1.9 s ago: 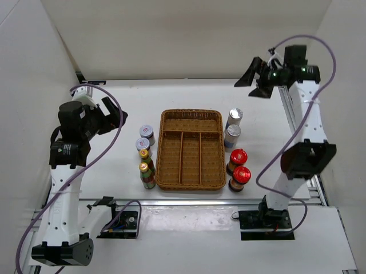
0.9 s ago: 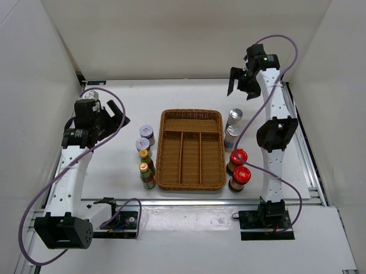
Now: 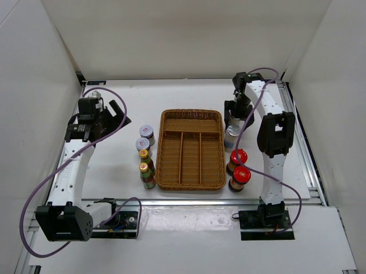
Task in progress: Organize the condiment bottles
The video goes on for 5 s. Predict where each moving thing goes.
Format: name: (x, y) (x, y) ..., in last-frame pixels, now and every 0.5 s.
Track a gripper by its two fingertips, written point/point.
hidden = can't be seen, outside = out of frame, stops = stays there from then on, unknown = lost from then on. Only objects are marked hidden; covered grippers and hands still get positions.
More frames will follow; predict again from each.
silver-capped shaker with blue label: (234, 120) (233, 116) (216, 93) (204, 110) (207, 118) (208, 119) (204, 119) (205, 119) stops
silver-capped shaker with blue label: (232, 138) (232, 138) (232, 138) (232, 138) (232, 138) (232, 138) (234, 135) (240, 128) (246, 121) (202, 101) (189, 106)
robot's right gripper: (227, 128)/(244, 130) (230, 115)/(242, 116) (217, 89)/(230, 90) (199, 112)/(211, 110) (204, 122)/(216, 120) (215, 104)/(236, 103) (228, 130)/(249, 131) (226, 137)/(244, 138) (241, 120)/(254, 121) (204, 87)/(217, 85) (181, 112)/(193, 109)

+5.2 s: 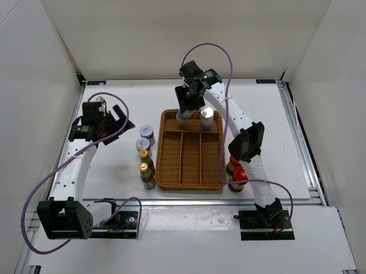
red-lidded sauce jar: (236, 162) (236, 162) (236, 162) (236, 162) (236, 162) (236, 161) (239, 144) (226, 139) (212, 143) stops
robot's left gripper: (118, 136)/(133, 126) (119, 138)/(134, 127) (119, 138)/(135, 127) (121, 143)/(136, 132) stops
robot's right gripper: (182, 113)/(193, 110) (181, 117)/(193, 114) (176, 108)/(195, 105) (214, 64)/(238, 67) (233, 140)/(255, 144) (229, 159)/(245, 161) (236, 135)/(253, 137) (211, 140)/(226, 138) (203, 140)/(219, 137) (220, 143)/(242, 142) (235, 181)/(251, 184)

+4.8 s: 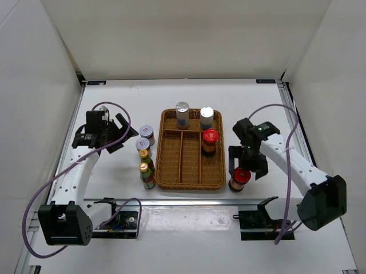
red-lidded sauce jar: (240, 179) (241, 171) (228, 163) (217, 162) (215, 160) stops
robot's left gripper: (123, 145)/(137, 134) (123, 145)/(137, 134) (124, 146)/(138, 135) (124, 146)/(138, 135) (124, 146)/(138, 135) (120, 139)/(136, 130) (115, 130)/(134, 129) (126, 147)/(144, 149) (136, 151)/(152, 151) (134, 153)/(153, 155) (137, 150)/(150, 152)
robot's right gripper: (232, 176)/(255, 178) (235, 176)/(252, 179) (222, 159)/(239, 158) (209, 158)/(223, 154) (210, 162)/(224, 157) (212, 164)/(232, 158) (219, 160)/(240, 155) (222, 178)/(243, 175) (222, 184)/(243, 183) (222, 186)/(243, 184) (224, 191)/(244, 190)

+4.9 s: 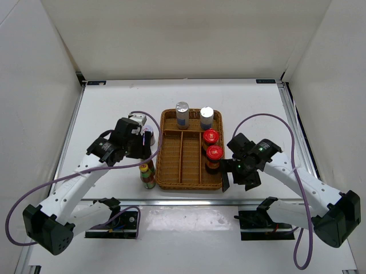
yellow-capped bottle with green label: (147, 163) (145, 150) (157, 123) (186, 131) (192, 137) stops
yellow-capped bottle with green label: (147, 176) (147, 176) (147, 176) (147, 176) (147, 176) (147, 176) (147, 176) (147, 176) (157, 148) (179, 142) (189, 150)
robot's left gripper: (135, 150)/(150, 152) (140, 134)/(149, 135) (154, 106)/(162, 107) (185, 115)/(193, 117) (186, 122)/(202, 125) (154, 121)/(175, 123) (138, 159)/(158, 159) (139, 165)/(155, 164) (149, 136)/(158, 137) (182, 122)/(191, 125) (188, 142)/(195, 144)
robot's right gripper: (223, 190)/(244, 189) (224, 191)/(245, 190) (226, 186)/(247, 184) (225, 163)/(246, 158) (228, 166)/(250, 160) (228, 167)/(250, 161) (223, 171)/(243, 164) (222, 174)/(242, 167) stops

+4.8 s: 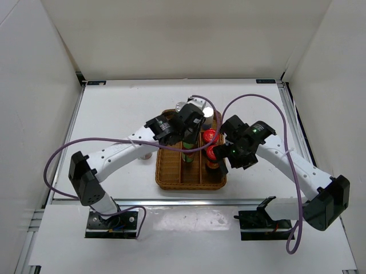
small white-lidded jar: hidden hidden (147, 135) (147, 135) (147, 135) (157, 131) (171, 124) (171, 138) stops
robot's left gripper: (188, 134)/(196, 136) (187, 139)/(206, 143) (161, 113)/(183, 114) (136, 131)/(155, 128) (138, 132)/(156, 130) (142, 126)/(155, 124) (163, 119)/(178, 119) (162, 137)/(180, 138) (142, 120)/(162, 117) (131, 144)/(151, 141) (136, 148)/(154, 147)

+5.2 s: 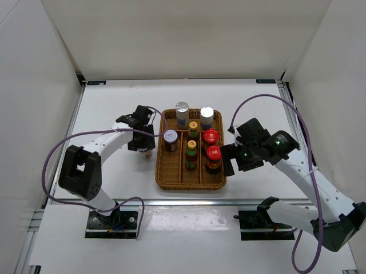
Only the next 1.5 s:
small white-lidded jar: (144, 149) (151, 144) (162, 153) (168, 159)
robot's left gripper: (137, 150)/(151, 148) (147, 138)/(162, 138) (160, 154)/(175, 156) (159, 152)/(178, 154)

